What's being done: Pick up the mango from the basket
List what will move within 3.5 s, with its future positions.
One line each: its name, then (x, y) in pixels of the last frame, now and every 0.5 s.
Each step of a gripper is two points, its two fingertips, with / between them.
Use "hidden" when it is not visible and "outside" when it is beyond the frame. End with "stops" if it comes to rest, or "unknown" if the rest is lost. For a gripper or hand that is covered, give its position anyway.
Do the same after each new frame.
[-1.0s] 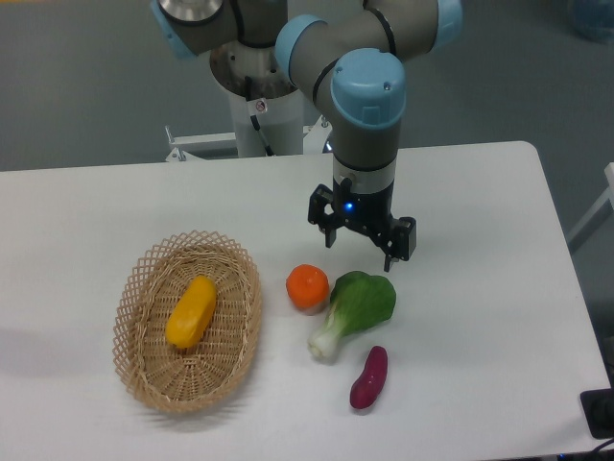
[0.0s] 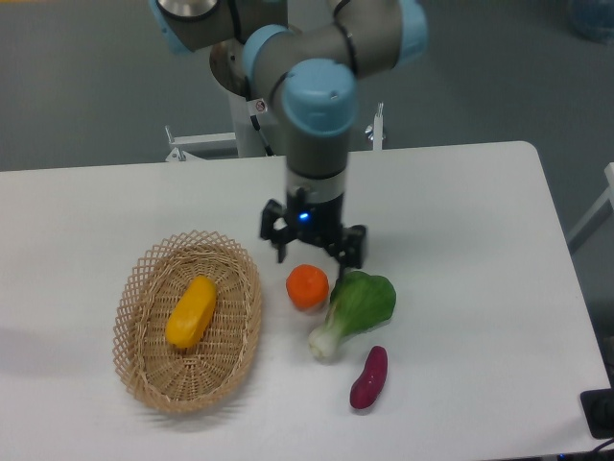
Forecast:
yellow mango: (191, 312) (191, 312) (191, 312) (193, 313) (220, 307) (276, 290) (332, 273) (363, 264)
gripper: (340, 277)/(285, 260) (246, 317)/(194, 300) (210, 327)/(164, 307) (212, 329)/(173, 312) (200, 326)/(185, 320) (220, 326)/(204, 321) (321, 288)/(304, 282) (407, 257)/(389, 248)

